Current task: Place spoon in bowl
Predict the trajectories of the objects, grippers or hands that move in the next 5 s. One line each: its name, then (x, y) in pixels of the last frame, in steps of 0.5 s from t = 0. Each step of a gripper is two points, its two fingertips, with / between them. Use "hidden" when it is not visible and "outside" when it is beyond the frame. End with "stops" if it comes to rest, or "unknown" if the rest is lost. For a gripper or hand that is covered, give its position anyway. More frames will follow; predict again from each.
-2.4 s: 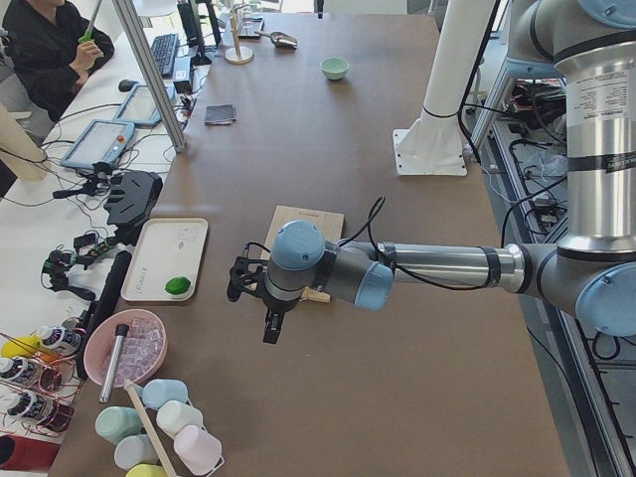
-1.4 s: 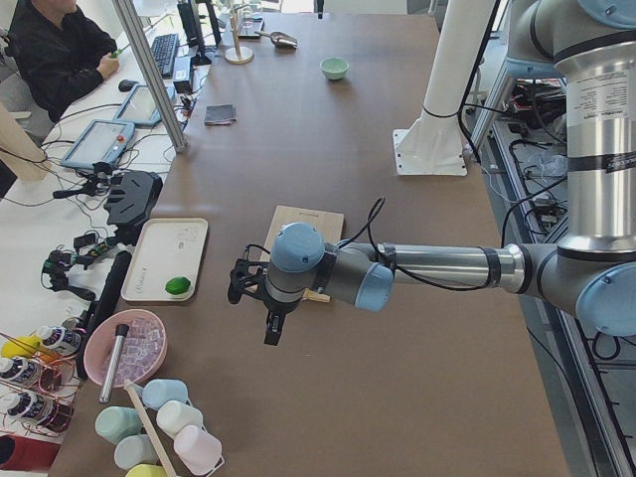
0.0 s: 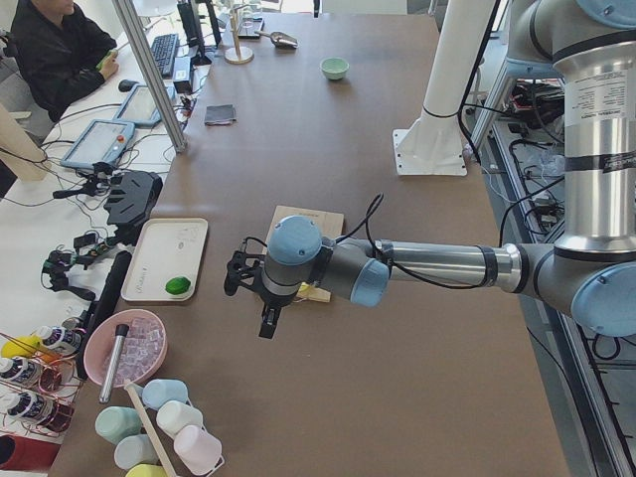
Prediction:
green bowl: (335, 69) (335, 69) (335, 69) (335, 69) (335, 69) (335, 69) (331, 67) (318, 71) (309, 86) (309, 109) (309, 132)
robot's left gripper: (265, 330)/(274, 294) (249, 303)/(263, 271) (242, 295)/(257, 266) (246, 298)/(261, 269) (246, 299)/(261, 270) (246, 297)/(261, 268) (246, 298)/(261, 269) (243, 293)/(258, 264) (240, 251)/(255, 224) (251, 224)/(270, 205) (260, 222)/(281, 207)
robot's right gripper: (315, 18)/(314, 10) (314, 27)/(311, 23) (320, 37)/(315, 33) (325, 51)/(320, 46) (326, 62)/(322, 57) (328, 66)/(325, 62) (327, 65)/(327, 65) (314, 66)/(314, 66) (303, 90)/(303, 90) (307, 112)/(307, 111) (310, 126)/(310, 125)

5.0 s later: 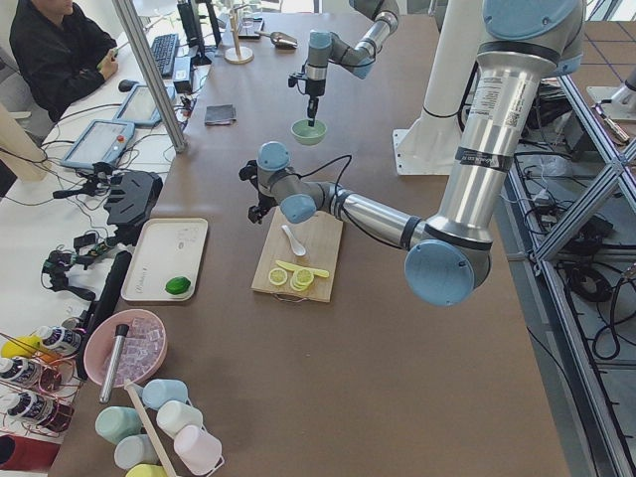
green bowl: (309, 132) (310, 138) (311, 144) stops
white spoon: (294, 241) (294, 241) (294, 241) (294, 241) (294, 241) (294, 241) (294, 233) (293, 185) (292, 149) (294, 136) (299, 141)
robot's left gripper: (260, 222)/(281, 207) (260, 226)/(281, 212) (263, 228)/(284, 215) (267, 241)/(288, 228) (273, 243)/(295, 230) (279, 242)/(299, 231) (289, 233)/(293, 230) (287, 195)/(290, 192) (280, 143)/(282, 140) (293, 135)/(294, 132) (302, 140)/(304, 133)
robot's right gripper: (309, 126)/(310, 125) (314, 134)/(314, 134) (311, 138)/(312, 136) (294, 119)/(298, 113) (285, 104)/(290, 97) (283, 98)/(286, 91) (282, 94)/(285, 87) (287, 79)/(289, 73) (287, 57)/(289, 49) (292, 41)/(291, 31) (297, 36)/(296, 26)

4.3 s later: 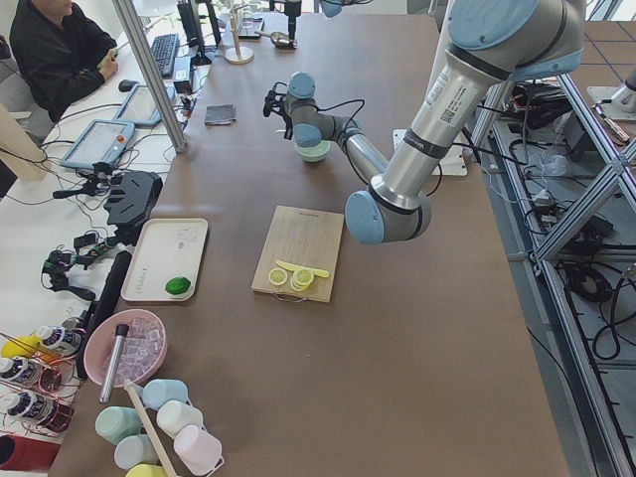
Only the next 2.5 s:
white spoon: (292, 134) (297, 139) (302, 144) hidden hidden (304, 147)
robot's left gripper: (288, 136)/(289, 133) (301, 137)/(302, 133) (295, 146)/(299, 129) (259, 166)/(270, 149) (221, 233)/(237, 209) (226, 299)/(239, 266)
robot's right gripper: (290, 47)/(290, 38) (294, 37)/(294, 27) (299, 35)/(299, 25) (303, 29)/(303, 20) (309, 21)/(308, 12) (314, 15)/(314, 6)

